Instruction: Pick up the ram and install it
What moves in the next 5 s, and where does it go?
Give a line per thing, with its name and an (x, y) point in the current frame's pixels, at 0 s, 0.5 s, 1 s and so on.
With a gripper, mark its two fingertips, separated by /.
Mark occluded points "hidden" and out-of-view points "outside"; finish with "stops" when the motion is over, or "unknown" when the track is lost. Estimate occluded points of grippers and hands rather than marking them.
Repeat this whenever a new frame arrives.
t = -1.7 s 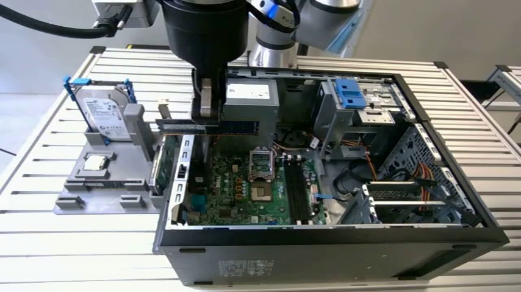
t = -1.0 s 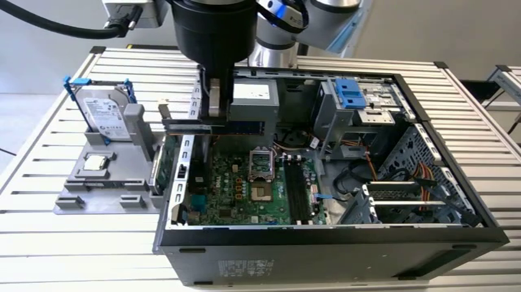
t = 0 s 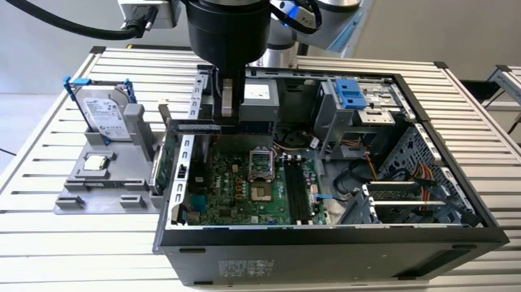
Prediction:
RAM stick: (222, 127) (226, 127) (230, 127) (234, 127) (240, 127) (245, 127) (250, 127) (256, 127) (263, 127) (268, 127) (272, 127)
gripper: (230, 130)/(230, 130) (235, 130)/(235, 130) (239, 130)/(239, 130) (244, 130)/(244, 130) (248, 130)/(248, 130) (253, 130)/(253, 130) (258, 130)/(258, 130) (265, 130)/(265, 130) (271, 130)/(271, 130) (276, 131)/(276, 131) (279, 131)/(279, 131)

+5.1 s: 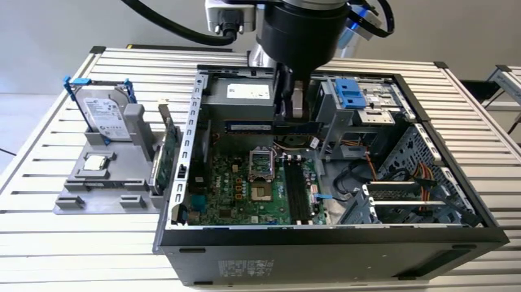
RAM stick: (273, 127) (278, 128) (282, 128) (285, 128) (288, 128) (290, 128) (293, 128) (297, 128) (300, 128) (304, 128) (307, 128)
gripper: (280, 131)/(280, 131) (282, 131)/(282, 131) (288, 131)/(288, 131) (290, 131)/(290, 131) (293, 131)/(293, 131) (296, 131)/(296, 131) (299, 131)/(299, 131) (302, 131)/(302, 131) (306, 131)/(306, 131) (309, 131)/(309, 131) (312, 132)/(312, 132)

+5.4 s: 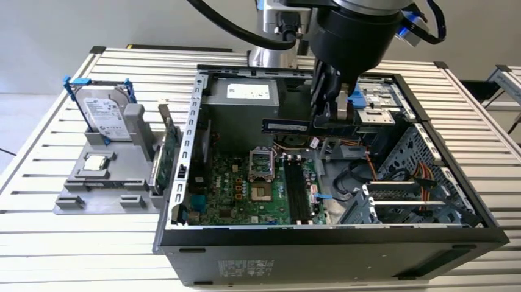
RAM stick: (310, 128) (316, 129) (323, 129) (331, 129) (338, 130) (341, 130) (345, 130) (348, 130) stops
gripper: (315, 132)/(315, 132) (319, 132)/(319, 132) (325, 132)/(325, 132) (333, 132)/(333, 132) (340, 132)/(340, 132) (345, 132)/(345, 132) (350, 132)/(350, 132) (353, 132)/(353, 132) stops

